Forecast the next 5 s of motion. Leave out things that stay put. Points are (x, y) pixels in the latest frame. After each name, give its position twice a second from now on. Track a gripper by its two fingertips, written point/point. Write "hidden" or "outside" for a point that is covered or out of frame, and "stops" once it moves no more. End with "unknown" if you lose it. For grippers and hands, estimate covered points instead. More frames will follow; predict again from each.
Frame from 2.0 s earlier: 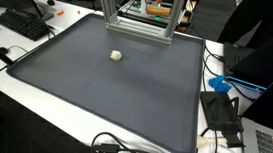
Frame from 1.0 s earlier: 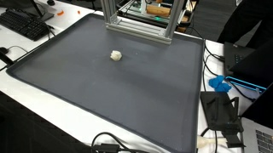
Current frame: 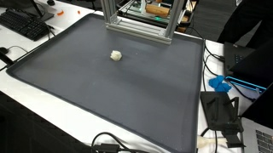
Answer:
wooden dough roller: (158, 7) (158, 7) (158, 7) (158, 6) (157, 4) (153, 3) (149, 8) (145, 14) (140, 20) (131, 29) (123, 38)
gripper: outside outside outside outside outside outside outside outside outside (125, 5)/(134, 9) (117, 14)/(124, 19)

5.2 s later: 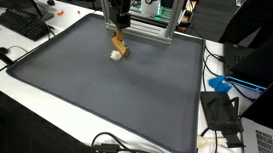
wooden dough roller: (120, 42) (117, 45) (112, 48) (110, 50) (116, 49) (123, 49) (123, 47) (122, 45) (120, 43) (119, 46) (119, 48)
gripper: (115, 17)/(121, 22) (111, 22)/(116, 28) (106, 25)/(110, 31) (105, 27)/(108, 33) (110, 26)/(114, 32) (118, 26)/(122, 32) (118, 26)/(123, 32) (113, 22)/(121, 26) (112, 23)/(123, 25) (111, 28)/(122, 29) (112, 30)/(123, 31)

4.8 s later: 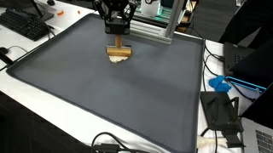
wooden dough roller: (119, 47) (119, 50) (118, 53) (118, 56) (119, 51) (120, 45) (118, 47) (117, 49) (114, 50) (111, 50) (118, 50)
gripper: (111, 29)/(122, 30) (113, 31)/(123, 32) (113, 36)/(124, 37) (112, 36)/(123, 38) (111, 31)/(121, 34) (116, 20)/(123, 25) (120, 23)/(124, 29) (117, 26)/(120, 33) (112, 27)/(113, 34) (110, 28)/(109, 34) (114, 28)/(114, 34)

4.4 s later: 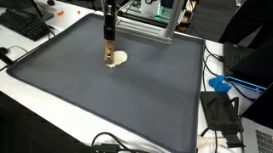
wooden dough roller: (110, 50) (117, 50) (124, 51) (131, 51) (130, 50) (127, 49) (125, 49) (124, 49) (124, 51) (125, 54) (125, 57)
gripper: (109, 28)/(109, 34) (113, 28)/(112, 34) (121, 28)/(122, 35) (129, 29)/(130, 35) (127, 28)/(131, 34) (122, 28)/(130, 33) (119, 28)/(129, 31) (117, 31)/(128, 31) (118, 34)/(129, 33) (119, 36)/(130, 36) (119, 38)/(130, 39)

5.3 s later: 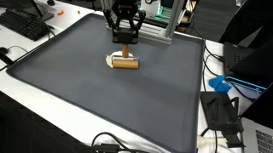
wooden dough roller: (125, 58) (124, 54) (123, 49) (123, 48) (123, 49) (119, 50) (113, 50) (109, 50) (109, 50) (110, 49) (112, 48)
gripper: (119, 39)/(130, 40) (116, 35)/(127, 37) (116, 25)/(125, 28) (119, 23)/(125, 28) (121, 26)/(123, 32) (117, 27)/(117, 34) (113, 27)/(111, 33) (107, 27)/(104, 33) (105, 27)/(104, 33) (99, 23)/(102, 30) (103, 25)/(111, 30)

